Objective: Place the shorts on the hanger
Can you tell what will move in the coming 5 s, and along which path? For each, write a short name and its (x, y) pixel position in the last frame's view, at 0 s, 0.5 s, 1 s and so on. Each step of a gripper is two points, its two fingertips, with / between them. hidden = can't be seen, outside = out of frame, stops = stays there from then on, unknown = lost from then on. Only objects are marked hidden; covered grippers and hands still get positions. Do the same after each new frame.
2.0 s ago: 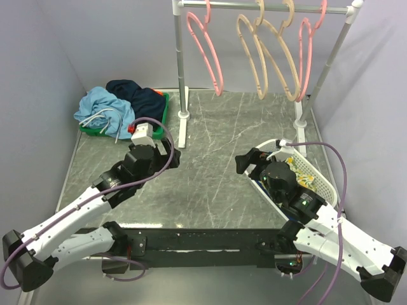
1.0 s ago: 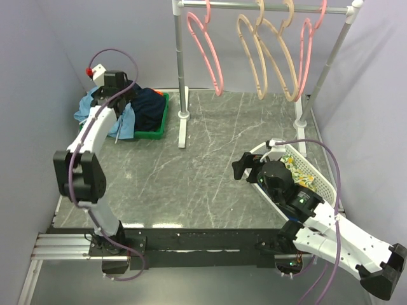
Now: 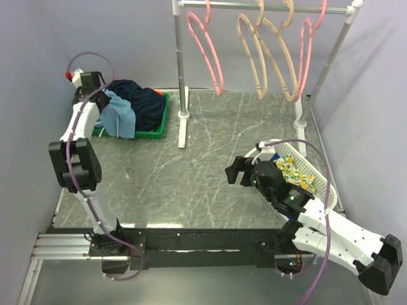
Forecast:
light blue shorts: (109, 113) (102, 84) (154, 149) (168, 164) (181, 179) (193, 171) (197, 168) (195, 168) (191, 168) (179, 172) (178, 171)
robot's left gripper: (103, 103)/(103, 103) (85, 61)/(85, 60) (146, 125)/(147, 125) (195, 155)/(213, 153) (153, 157)/(172, 150) (151, 185)/(164, 179) (163, 191)/(169, 189) (169, 190)/(179, 185) (160, 171)/(160, 171) (151, 167)/(151, 167) (151, 168)/(151, 168)
robot's right gripper: (227, 169)/(246, 169) (225, 169)/(244, 169) (221, 165)/(240, 163) (216, 172)/(234, 169) (188, 195)/(205, 187) (219, 158)/(220, 157) (220, 157)/(237, 156) (208, 165)/(217, 163) (209, 162)/(221, 160) (198, 176)/(206, 172) (196, 183)/(202, 180)

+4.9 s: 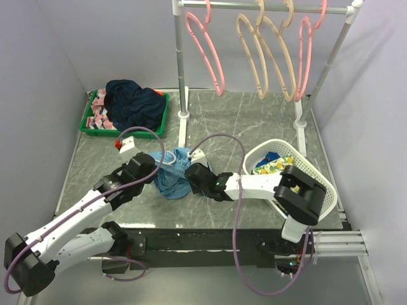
light blue shorts: (177, 172) (181, 168) (187, 169) (187, 169) (187, 169) (167, 138) (166, 157) (178, 177) (181, 180) stops
robot's left gripper: (151, 168)/(151, 168) (151, 172)/(154, 171) (161, 176)/(170, 174) (165, 193)/(171, 190) (168, 188)/(170, 186) (128, 112)/(128, 112) (131, 99)/(131, 99) (154, 193)/(158, 192) (147, 160)/(167, 153) (148, 155)/(169, 150) (144, 155)/(166, 151)
robot's right gripper: (194, 183)/(202, 180) (207, 157)/(207, 157) (211, 156)/(211, 156) (208, 153)/(208, 153) (208, 153)/(208, 153) (217, 117)/(217, 117) (231, 107)/(231, 107) (218, 187)/(226, 187) (218, 114)/(234, 115) (213, 72)/(229, 72) (211, 71)/(222, 69)

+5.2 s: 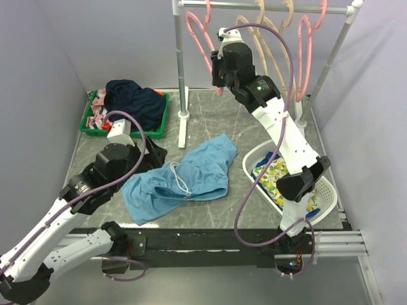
pink hanger: (206, 48) (210, 45) (215, 48) (214, 89) (225, 167) (234, 185) (228, 191) (220, 195) (209, 190) (205, 182) (190, 184)
robot's left gripper: (144, 155)/(165, 151) (144, 158)/(166, 154) (145, 162)/(166, 157) (146, 181)/(158, 176) (149, 189)/(157, 184) (149, 188)/(157, 183) (151, 194)/(158, 189) (153, 191)/(153, 190) (154, 186)/(154, 185) (155, 176)/(155, 176) (161, 165)/(161, 165)
robot's right gripper: (213, 73)/(217, 72) (221, 69)/(221, 69) (226, 72)/(226, 72) (228, 116)/(228, 116) (251, 188)/(251, 188) (261, 202)/(261, 202) (256, 206)/(256, 206) (250, 207)/(250, 207) (239, 200)/(239, 200) (235, 193)/(235, 193) (215, 203)/(215, 203)

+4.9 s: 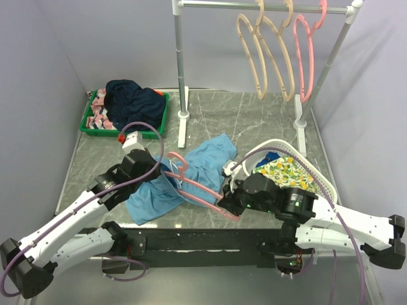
pink hanger: (191, 185) (183, 181) (178, 179) (176, 179) (176, 180) (175, 183) (171, 182) (170, 181) (170, 181) (170, 181) (163, 177)
robot's left gripper: (160, 165)/(160, 165) (161, 164)/(161, 164) (155, 172)/(169, 168) (159, 166)/(174, 166) (164, 163)/(179, 166) (165, 165)/(176, 167) (160, 162)/(170, 163) (159, 162)/(168, 162) (158, 162)/(167, 162) (158, 162)/(167, 162) (148, 159)/(156, 158)
robot's right gripper: (218, 203)/(218, 203) (211, 199)/(211, 199) (199, 196)/(199, 196) (198, 196)/(198, 196) (197, 197)/(197, 197) (196, 198)/(196, 198) (193, 197)/(207, 186) (215, 192)/(225, 191) (200, 206)/(211, 203) (199, 205)/(205, 204) (210, 194)/(210, 194)

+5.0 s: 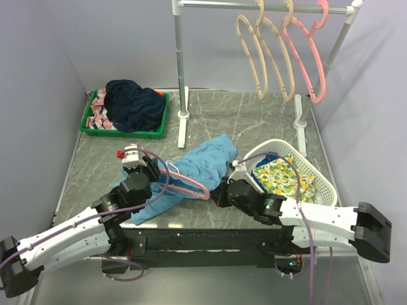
light blue shorts: (177, 178) (176, 177) (175, 177) (174, 177) (170, 178) (169, 173) (166, 163) (167, 155) (173, 155) stops
pink hanger: (163, 177) (162, 170) (161, 168) (160, 166) (161, 164) (158, 147) (154, 126) (151, 115) (153, 113) stops
robot's left gripper: (148, 159)/(155, 158) (146, 155)/(151, 153) (145, 154)/(148, 152) (143, 155)/(146, 153) (151, 155)/(154, 154) (162, 130)/(166, 130) (162, 109)/(167, 110) (162, 98)/(167, 100) (168, 105)/(173, 108) (172, 109)/(176, 111) (171, 108)/(176, 110)
robot's right gripper: (210, 193)/(210, 193) (216, 189)/(216, 189) (217, 182)/(217, 182) (212, 177)/(212, 177) (200, 167)/(200, 167) (182, 137)/(182, 137) (177, 126)/(189, 126) (224, 134)/(239, 122) (196, 139)/(208, 124) (202, 132)/(204, 130) (199, 136)/(203, 132)

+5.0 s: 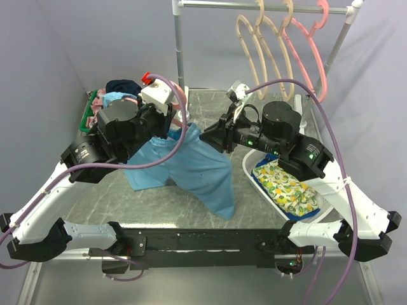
light blue shorts: (174, 157) (174, 157) (174, 158) (174, 157) (175, 157) (180, 155) (197, 151) (231, 137) (234, 123) (210, 92) (207, 86)
pink hanger: (155, 115) (155, 115) (160, 117) (159, 117) (159, 116) (170, 114) (203, 110) (235, 92) (232, 74) (217, 46) (211, 38)
robot's left gripper: (171, 108)/(176, 110) (170, 108)/(175, 110) (167, 102)/(172, 104) (166, 104)/(171, 105) (168, 104)/(172, 106) (166, 101)/(182, 109) (142, 92)/(171, 102) (135, 96)/(164, 105) (148, 124)/(173, 131) (154, 132)/(178, 139) (157, 134)/(180, 142)
robot's right gripper: (199, 135)/(203, 131) (200, 135)/(200, 135) (209, 140)/(209, 140) (195, 149)/(210, 135) (200, 153)/(216, 136) (202, 152)/(203, 151) (229, 154)/(230, 153) (256, 135)/(257, 135) (231, 110)/(233, 110) (217, 82)/(218, 82) (210, 74)/(211, 74)

